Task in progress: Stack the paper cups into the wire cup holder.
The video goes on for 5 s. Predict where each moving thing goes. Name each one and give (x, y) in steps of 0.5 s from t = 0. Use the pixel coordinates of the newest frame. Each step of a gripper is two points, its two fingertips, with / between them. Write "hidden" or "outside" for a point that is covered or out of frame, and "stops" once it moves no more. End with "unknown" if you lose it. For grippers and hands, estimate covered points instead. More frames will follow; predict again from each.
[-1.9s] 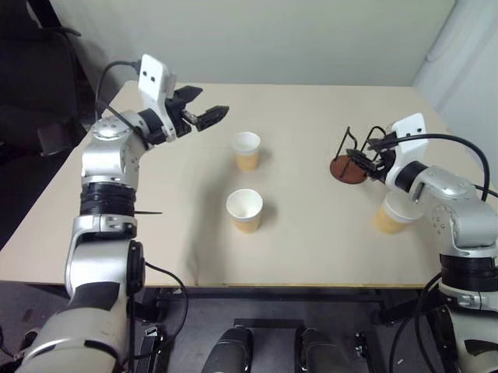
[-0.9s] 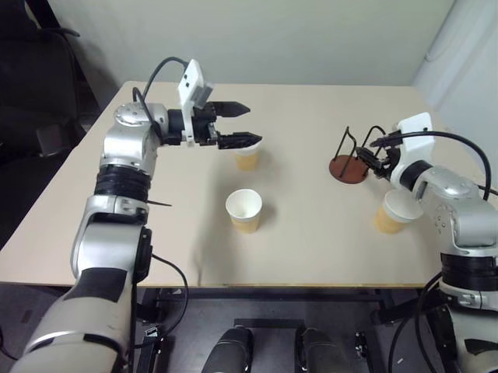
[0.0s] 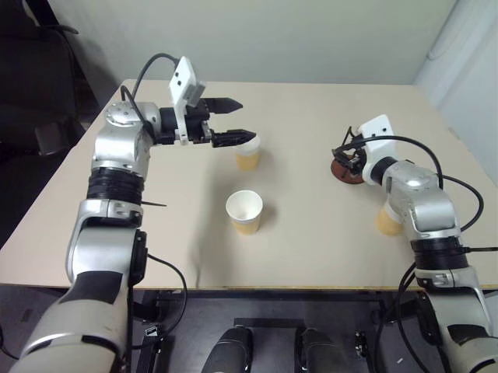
black wire cup holder with wooden base: (355, 157) (355, 157) (355, 157) (355, 157) (355, 151) (340, 157) (324, 181) (316, 187) (310, 188) (304, 190) (304, 190)
left gripper: (244, 106)/(257, 134) (247, 106)/(261, 134) (247, 105)/(261, 133) (247, 103)/(261, 132) (247, 102)/(261, 131) (247, 101)/(259, 130) (247, 116)/(253, 145) (245, 121)/(251, 151) (244, 123)/(249, 153) (242, 124)/(247, 155) (248, 129)/(251, 160)
right gripper: (350, 141)/(331, 151) (360, 134)/(339, 143) (361, 136)/(344, 145) (362, 137)/(348, 146) (350, 139)/(344, 143) (342, 148)/(338, 152) (328, 171)/(325, 175) (334, 175)/(329, 185) (345, 174)/(338, 190) (356, 173)/(346, 196) (386, 203)/(379, 227)

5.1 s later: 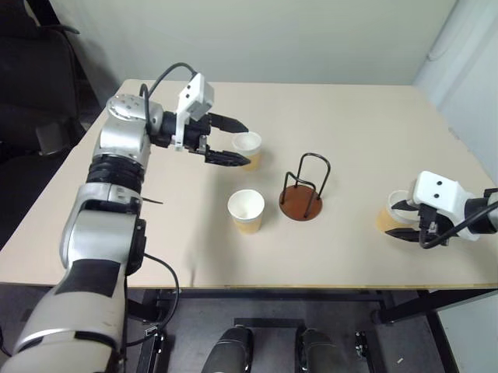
white and tan paper cup: (398, 213) (398, 213) (385, 192) (362, 154) (324, 150) (317, 159) (300, 186) stops
left gripper: (249, 131)/(251, 162) (251, 131)/(252, 162) (253, 130)/(254, 162) (255, 129)/(256, 162) (256, 129)/(257, 162) (254, 128)/(255, 161) (254, 127)/(255, 160) (249, 119)/(250, 154) (249, 137)/(245, 168) (251, 131)/(244, 159) (250, 138)/(239, 165)
right gripper: (391, 207)/(384, 232) (408, 214)/(402, 238) (390, 195)/(384, 212) (367, 158)/(358, 171) (329, 155)/(321, 167) (321, 165)/(314, 176) (307, 152)/(304, 187) (345, 87)/(329, 125) (359, 106)/(346, 146) (365, 102)/(351, 142) (366, 105)/(352, 145)

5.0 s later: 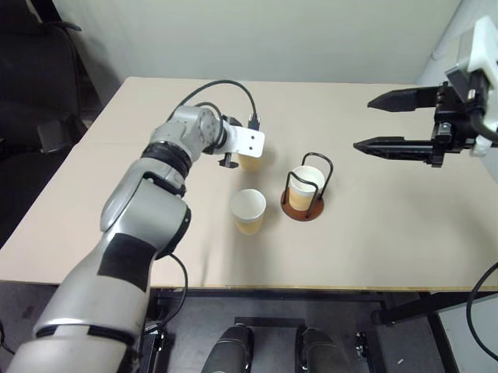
white and tan paper cup: (247, 151) (247, 151) (247, 152) (259, 135) (293, 127) (302, 137) (309, 151) (296, 159) (303, 166) (304, 177) (304, 184)
left gripper: (250, 138)/(239, 165) (248, 148)/(238, 165) (246, 156)/(243, 161) (252, 141)/(248, 145) (282, 133)/(279, 138) (292, 142)/(288, 146) (299, 154)/(295, 159) (286, 162)/(282, 166) (293, 166)/(289, 171) (280, 145)/(267, 167) (265, 147)/(247, 176)
right gripper: (366, 105)/(352, 145) (367, 107)/(353, 147) (371, 109)/(356, 148) (386, 145)/(377, 182) (409, 142)/(402, 180) (425, 126)/(417, 168) (449, 104)/(437, 149) (451, 101)/(440, 147) (452, 110)/(440, 154) (451, 113)/(440, 157) (447, 113)/(437, 158)

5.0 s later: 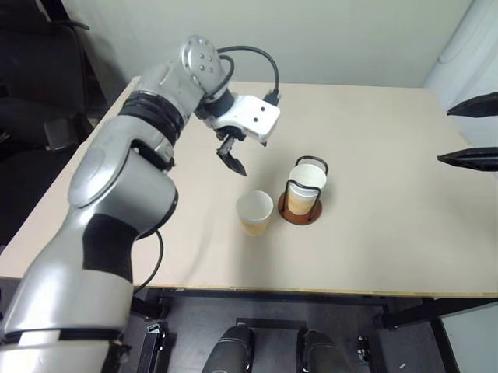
white and tan paper cup: (254, 212) (254, 212) (254, 212) (254, 212) (254, 212) (244, 217) (245, 186) (269, 159) (290, 147) (296, 153) (298, 161)
left gripper: (265, 147)/(247, 176) (272, 162)/(249, 189) (275, 176)/(252, 201) (274, 182)/(251, 206) (274, 188)/(251, 211) (254, 211)/(251, 214) (258, 176)/(254, 180) (283, 146)/(279, 151) (303, 136)/(300, 140) (310, 141)/(306, 146) (313, 149)/(309, 154)
right gripper: (447, 113)/(437, 158) (412, 124)/(408, 169) (401, 112)/(399, 162) (401, 138)/(399, 184) (402, 169)/(399, 211) (402, 168)/(399, 209) (421, 140)/(413, 182) (435, 139)/(427, 180) (439, 145)/(432, 184) (440, 148)/(432, 188) (441, 150)/(432, 190)

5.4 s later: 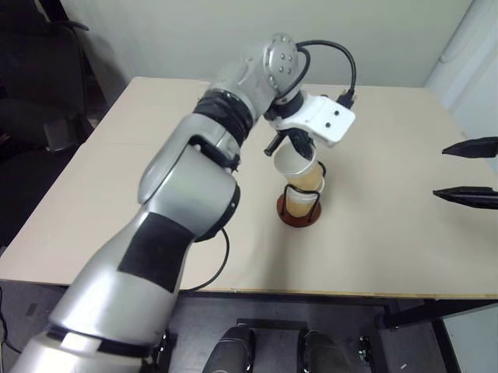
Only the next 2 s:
white and tan paper cup: (300, 168) (306, 169) (317, 168) (311, 176) (303, 180)
left gripper: (314, 155)/(310, 160) (328, 148)/(313, 168) (346, 136)/(328, 162) (341, 121)/(323, 150) (309, 107)/(298, 148)
right gripper: (441, 152)/(433, 192) (442, 156)/(432, 195) (442, 158)/(433, 197) (440, 158)/(431, 197) (435, 159)/(425, 198)

